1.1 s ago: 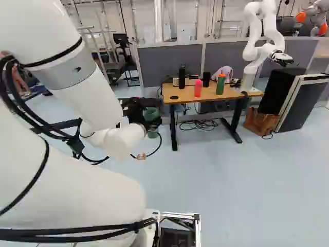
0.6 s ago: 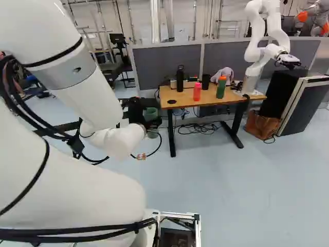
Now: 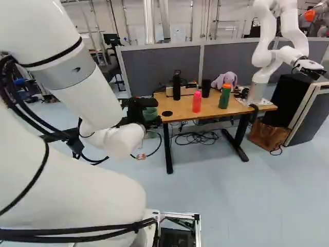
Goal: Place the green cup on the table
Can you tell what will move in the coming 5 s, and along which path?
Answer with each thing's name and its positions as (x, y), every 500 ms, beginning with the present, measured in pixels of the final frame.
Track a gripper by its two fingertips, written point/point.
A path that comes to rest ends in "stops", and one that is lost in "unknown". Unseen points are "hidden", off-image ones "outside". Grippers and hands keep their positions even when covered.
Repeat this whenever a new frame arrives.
green cup: (152, 122) (152, 121) (157, 113) (160, 103) (162, 100) (164, 97) (165, 94) (167, 95) (169, 96) stops
black robot gripper: (144, 118)/(160, 121) (145, 116)/(161, 119) (151, 108)/(165, 110) (155, 99)/(168, 101) (157, 95)/(170, 97) (159, 93)/(171, 94) (160, 91)/(172, 92) (162, 91)/(174, 93) (164, 93)/(175, 95) (165, 95)/(176, 97) (164, 96)/(178, 98)

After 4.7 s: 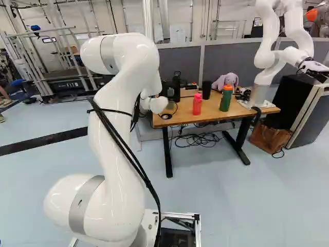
black robot gripper: (166, 96)/(176, 98) (162, 96)/(179, 98) (160, 95)/(177, 97) (157, 97)/(175, 99) (153, 99)/(174, 101) (151, 102)/(173, 104) (147, 105)/(172, 108) (146, 106)/(171, 109) (144, 109)/(170, 112) (141, 113)/(169, 116) (138, 117)/(167, 120)

